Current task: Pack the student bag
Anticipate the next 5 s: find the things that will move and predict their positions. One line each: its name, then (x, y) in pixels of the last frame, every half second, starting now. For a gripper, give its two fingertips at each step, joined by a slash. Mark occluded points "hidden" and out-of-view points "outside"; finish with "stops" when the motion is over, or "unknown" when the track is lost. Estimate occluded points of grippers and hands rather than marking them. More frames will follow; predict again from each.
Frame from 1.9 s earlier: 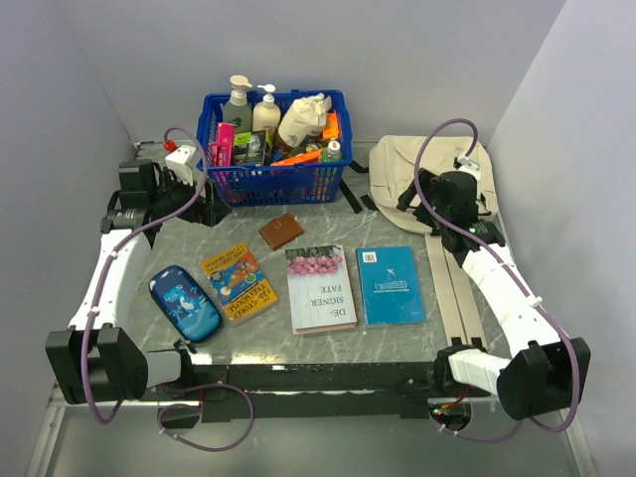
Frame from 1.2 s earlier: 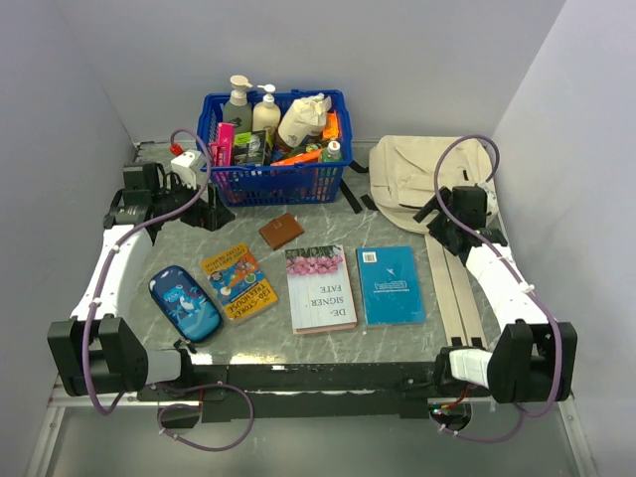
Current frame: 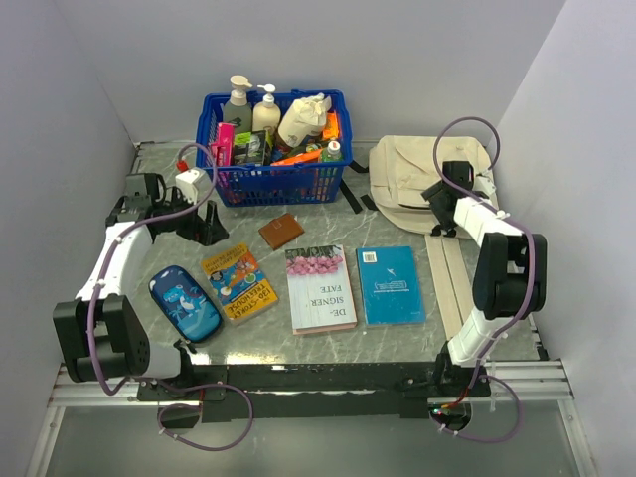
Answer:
beige canvas backpack: (432, 186) (432, 183) (425, 172) (395, 175) (350, 227) (305, 280) (296, 297) (301, 303) stops
robot's left gripper: (205, 223)/(227, 234) (197, 227)/(220, 237) (196, 226)/(220, 236) (196, 225)/(220, 235) (193, 222)/(219, 230) (184, 207)/(213, 214) (222, 216)/(246, 230) (276, 227)/(289, 252) (290, 237)/(295, 265) (298, 240)/(301, 265) (300, 258)/(300, 258)
robot's right gripper: (430, 200)/(443, 221) (437, 204)/(439, 206) (438, 149)/(438, 149) (423, 107)/(423, 107) (370, 119)/(370, 119) (295, 205)/(295, 205) (358, 313)/(387, 304) (370, 255)/(396, 256) (337, 244)/(358, 246) (333, 245)/(351, 249) (333, 255)/(349, 259)

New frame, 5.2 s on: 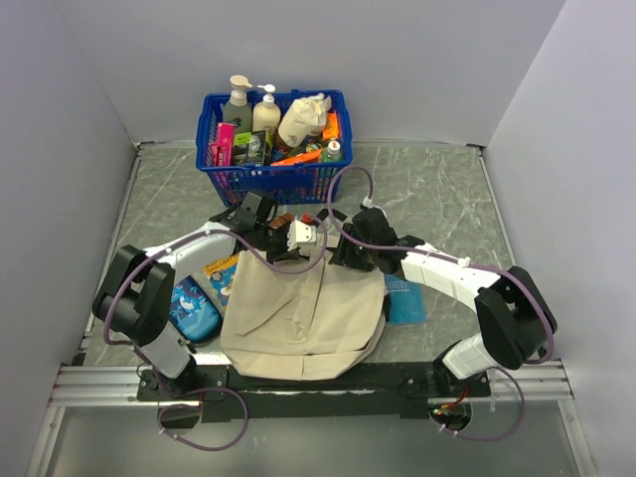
robot's left gripper: (299, 258)/(299, 258) (299, 262)/(299, 262) (297, 271)/(297, 271) (296, 274)/(296, 274) (295, 276)/(295, 276) (280, 292)/(280, 292) (274, 317)/(274, 317) (281, 306)/(281, 308) (280, 295)/(281, 304) (279, 277)/(282, 285) (289, 265)/(298, 278)
robot's right gripper: (333, 259)/(348, 262) (322, 256)/(338, 260) (311, 252)/(324, 257) (311, 257)/(316, 259) (313, 257)/(313, 257) (314, 253)/(314, 253) (320, 250)/(321, 251) (295, 257)/(317, 258) (304, 272)/(322, 271) (321, 278)/(327, 278) (321, 281)/(324, 282)

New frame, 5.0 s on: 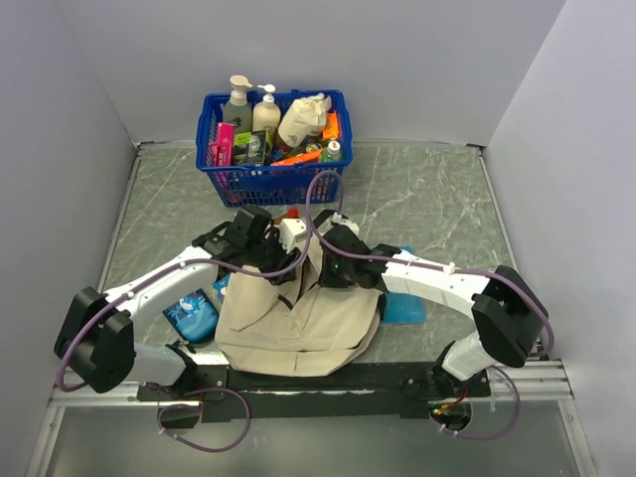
beige canvas backpack: (299, 304) (299, 304) (296, 299) (281, 271) (236, 286) (188, 276) (188, 278) (193, 280) stops
brown leather wallet: (281, 231) (281, 231) (281, 231) hidden (281, 231) (281, 231) (281, 231) (281, 231) (282, 235) (289, 239) (318, 246)
white book with pink flowers: hidden hidden hidden hidden (319, 284) (318, 283) (318, 283) (318, 283) (318, 283) (320, 286) (320, 303)
robot's left gripper: (289, 268)/(296, 278) (291, 259)/(304, 276) (299, 271)/(299, 271) (283, 240)/(283, 240) (212, 255)/(212, 255) (163, 252)/(163, 252) (164, 256)/(164, 256) (170, 259)/(170, 259) (168, 264)/(168, 264) (170, 267)/(170, 267) (175, 267)/(175, 267)
robot's right gripper: (320, 282)/(324, 282) (323, 282)/(325, 282) (326, 282)/(327, 283) (313, 266)/(315, 267) (280, 270)/(288, 268) (310, 219)/(331, 223) (280, 216)/(307, 215) (268, 218)/(297, 213) (276, 237)/(304, 229) (282, 241)/(309, 232) (317, 251)/(344, 248)

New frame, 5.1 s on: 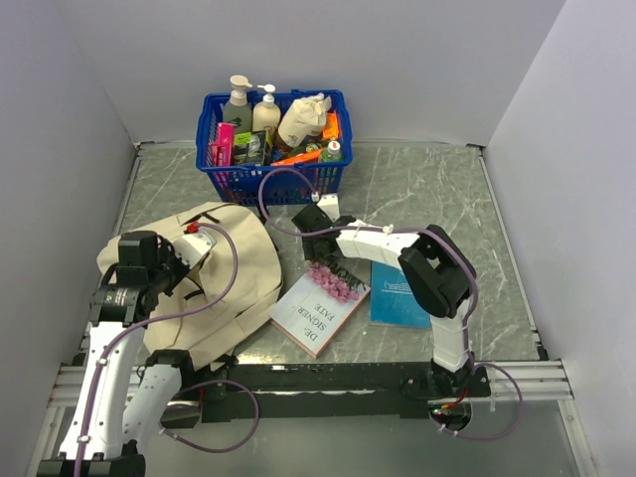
beige canvas backpack: (197, 281) (198, 282) (200, 282) (203, 283) (216, 285) (227, 287) (228, 287) stops
brown leather wallet: (324, 247) (331, 248) (332, 248) (330, 246) (321, 231) (292, 234) (256, 246) (235, 248) (234, 255) (233, 263) (242, 274)
white book with pink flowers: (320, 306) (320, 307) (320, 307) (322, 308) (327, 310) (332, 311) stops
robot's left gripper: (175, 267)/(175, 267) (177, 266)/(177, 266) (178, 265)/(178, 265) (180, 265)/(180, 265) (196, 258)/(196, 258) (209, 253)/(209, 253) (213, 252)/(213, 252) (212, 253)/(212, 253) (213, 253)/(213, 253) (217, 253)/(217, 253) (220, 260)/(220, 260)
robot's right gripper: (318, 252)/(347, 248) (324, 247)/(354, 241) (325, 250)/(354, 248) (348, 248)/(348, 248) (344, 219)/(344, 219) (310, 233)/(310, 233) (267, 238)/(267, 238) (252, 245)/(252, 245) (262, 274)/(262, 274) (226, 256)/(226, 256) (248, 273)/(263, 270)

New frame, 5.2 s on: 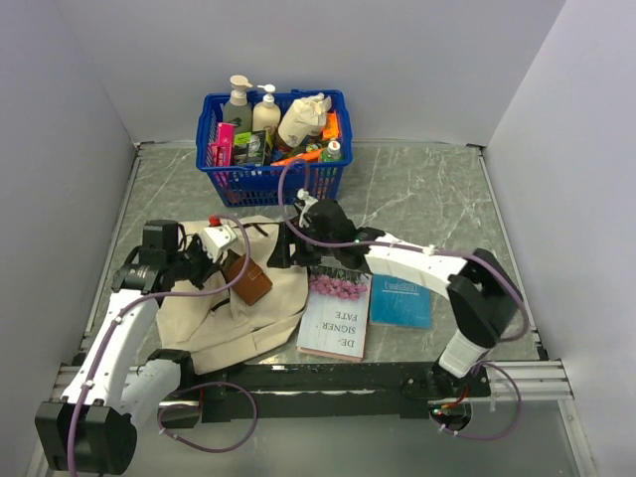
brown leather wallet: (246, 278) (246, 278) (246, 278) (246, 278) (236, 267) (231, 268) (229, 272) (228, 272) hidden hidden hidden
robot's left gripper: (221, 267)/(221, 267) (222, 267)/(222, 267) (221, 267)/(221, 267) (221, 268)/(221, 268) (220, 262)/(220, 262) (221, 259)/(221, 259) (223, 263)/(223, 263) (213, 242)/(224, 253) (222, 290)/(228, 305) (222, 301)/(226, 312) (225, 301)/(225, 302)
robot's right gripper: (267, 264)/(287, 262) (259, 279)/(279, 275) (244, 274)/(258, 268) (251, 276)/(251, 276) (236, 257)/(237, 257) (218, 259)/(219, 259) (216, 271)/(234, 268) (250, 256)/(267, 252) (249, 298)/(266, 281) (257, 299)/(275, 284) (261, 299)/(280, 286)

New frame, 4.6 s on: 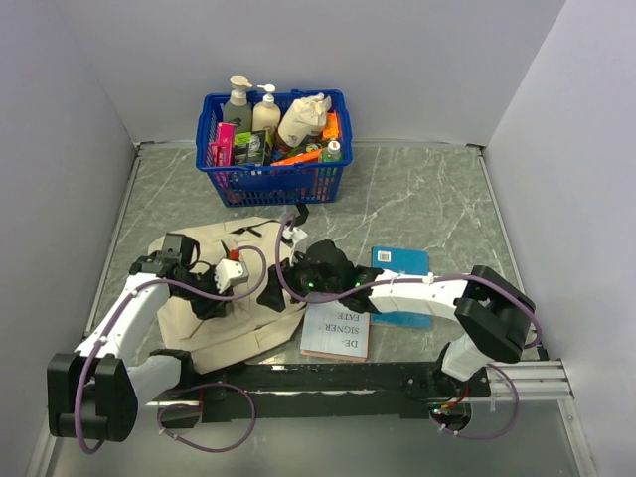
robot's left gripper: (223, 304)/(226, 314) (225, 298)/(225, 298) (225, 293)/(230, 304) (225, 297)/(227, 301) (230, 277)/(230, 277) (229, 289)/(232, 296) (224, 299)/(228, 310) (225, 298)/(226, 298) (226, 297)/(226, 297) (230, 280)/(230, 280) (230, 281)/(230, 281)
robot's right gripper: (258, 299)/(276, 284) (262, 299)/(280, 286) (262, 299)/(280, 286) (263, 297)/(281, 285) (265, 297)/(284, 284) (250, 308)/(271, 287) (269, 310)/(290, 291) (279, 304)/(301, 286) (279, 304)/(299, 287) (258, 314)/(281, 291) (231, 314)/(252, 290)

